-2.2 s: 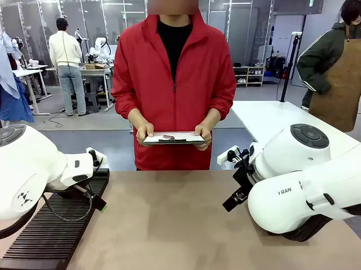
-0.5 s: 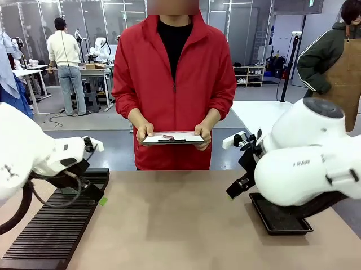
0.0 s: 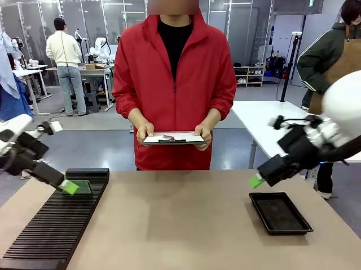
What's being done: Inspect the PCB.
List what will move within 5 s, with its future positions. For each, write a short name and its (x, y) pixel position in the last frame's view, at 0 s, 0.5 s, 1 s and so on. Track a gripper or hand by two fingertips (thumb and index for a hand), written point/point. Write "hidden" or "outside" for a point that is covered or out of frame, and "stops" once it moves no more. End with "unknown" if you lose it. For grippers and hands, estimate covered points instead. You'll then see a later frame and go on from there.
robot's left gripper: (74, 191)/(64, 189) (2, 187)/(10, 195) outside outside outside outside (22, 177)/(7, 159) (41, 187)/(28, 166) (41, 187)/(29, 165) (41, 191)/(44, 167) (54, 183)/(60, 160)
robot's right gripper: (270, 184)/(253, 184) (315, 189)/(313, 174) outside outside outside stops

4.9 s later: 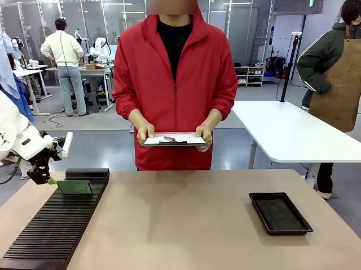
green circuit board: (74, 187) (74, 187) (74, 187) (74, 187) (75, 186) (75, 185) (75, 177) (74, 161) (80, 163) (84, 162) (91, 156)
robot's left gripper: (52, 183)/(59, 160) (56, 186)/(62, 165) (59, 190)/(65, 171) (63, 193)/(68, 179) (64, 189)/(66, 185) (64, 189)/(64, 189) (63, 181)/(63, 180) (64, 172)/(64, 172) (79, 176)/(78, 176) (80, 176)/(79, 177) (84, 153)/(84, 154)

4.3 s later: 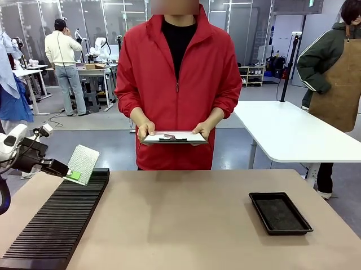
green circuit board: (81, 165) (88, 158) (96, 152) (102, 145) stops
clipboard with paper: (175, 137) (175, 137) (175, 136) (175, 135) (175, 133) (179, 131) (185, 131) (183, 131) (178, 130) (174, 132) (173, 131)
red pen: (170, 136) (170, 135) (170, 135) (171, 134) (171, 132) (175, 130) (180, 129) (177, 130) (172, 129) (168, 130) (168, 130)
hand on the left: (152, 134)/(151, 144) (153, 134)/(151, 144) (153, 134)/(151, 143) (153, 133)/(152, 142) (153, 131)/(153, 141) (157, 129)/(156, 139) (145, 125)/(151, 133) (119, 132)/(133, 137) (109, 140)/(118, 147) stops
hand on the right: (193, 133)/(192, 144) (193, 132)/(192, 143) (193, 131)/(192, 143) (194, 130)/(192, 142) (195, 128)/(193, 140) (197, 126)/(195, 138) (202, 127)/(199, 138) (198, 126)/(196, 138) (194, 124)/(192, 136) (191, 125)/(190, 137) (191, 126)/(190, 137)
robot's left gripper: (79, 177)/(79, 177) (81, 163)/(81, 164) (95, 147)/(95, 148) (106, 146)/(106, 147) stops

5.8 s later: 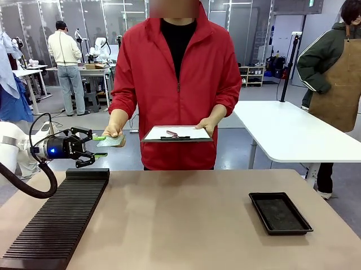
green circuit board: (111, 141) (116, 139) (146, 114) (180, 97) (179, 92) (181, 92) (183, 94) (184, 95) (191, 99) (205, 106) (215, 111)
clipboard with paper: (177, 134) (179, 139) (182, 140) (180, 133) (179, 132) (180, 132) (181, 132) (183, 131) (187, 132) (194, 134) (195, 134)
red pen: (172, 134) (174, 140) (176, 141) (175, 133) (174, 131) (175, 131) (176, 132) (178, 131) (182, 131) (189, 133) (188, 133)
hand on the left: (115, 136)/(122, 142) (119, 134)/(126, 139) (147, 107)/(148, 114) (166, 100)/(169, 97) (169, 95)/(168, 89) (166, 94)/(170, 96) (169, 92)/(171, 96) (171, 95)/(175, 99) (179, 99)/(184, 103) (197, 105)/(202, 107) (210, 109)/(217, 108)
hand on the right: (196, 128)/(197, 138) (198, 131)/(201, 141) (200, 132)/(203, 141) (200, 128)/(201, 138) (199, 126)/(200, 138) (200, 126)/(201, 138) (200, 126)/(202, 137) (201, 125)/(204, 136) (204, 125)/(208, 135) (210, 128)/(213, 138) (209, 129)/(208, 140)
robot's left gripper: (104, 139)/(105, 153) (102, 134)/(104, 158) (103, 134)/(105, 159) (103, 134)/(105, 159) (102, 134)/(104, 159) (53, 130)/(60, 159) outside outside stops

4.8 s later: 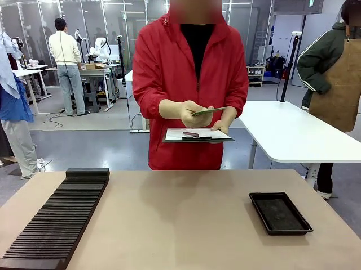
green circuit board: (210, 111) (222, 111) (230, 120) (230, 122) (230, 123) (230, 124) (229, 125) (228, 126) (226, 127) (225, 128) (223, 130)
hand on the left: (205, 110)/(213, 109) (218, 108)/(223, 107) (223, 118)/(227, 120) (224, 118)/(228, 120) (224, 119)/(229, 120) (224, 120)/(229, 121) (224, 121)/(229, 122) (223, 122)/(228, 123) (221, 122)/(226, 124) (219, 123)/(224, 125) (216, 126)/(221, 129)
hand on the right: (212, 129)/(212, 141) (205, 129)/(201, 139) (207, 129)/(202, 140) (211, 129)/(207, 140) (215, 129)/(211, 140) (219, 129)/(214, 141) (218, 129)/(214, 141) (218, 129)/(213, 141) stops
robot's right gripper: outside outside outside outside outside (329, 173)/(331, 133) (275, 161)/(273, 122) (253, 161)/(249, 122) (237, 159)/(235, 121) (224, 150)/(224, 114) (217, 148)/(216, 115)

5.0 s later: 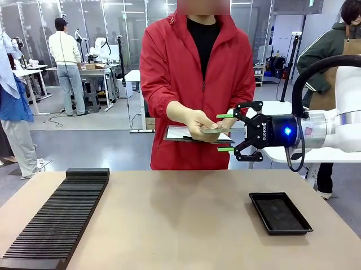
clipboard with paper: (198, 134) (196, 134) (196, 135) (196, 135) (196, 136) (196, 136) (195, 136) (191, 138) (186, 139) (186, 137) (187, 134)
red pen: (194, 133) hidden hidden hidden hidden hidden hidden hidden (188, 137) (190, 136) (190, 133)
hand on the left: (216, 126)/(221, 129) (215, 127)/(218, 133) (214, 128)/(217, 136) (214, 128)/(217, 136) (214, 128)/(217, 136) (214, 128)/(217, 136) (211, 125)/(218, 140) (203, 119)/(217, 145) (194, 117)/(210, 143) (187, 116)/(194, 131) (182, 125)/(188, 127)
hand on the right: (214, 129)/(211, 141) (213, 128)/(210, 141) (213, 129)/(209, 141) (213, 129)/(209, 141) (213, 129)/(209, 141) (213, 129)/(209, 141) (211, 130)/(208, 141) (205, 134)/(204, 142) (198, 135)/(201, 142) (199, 132)/(201, 141) (202, 128)/(202, 140)
robot's right gripper: (217, 148)/(216, 115) (213, 140)/(213, 123) (211, 133)/(211, 130) stops

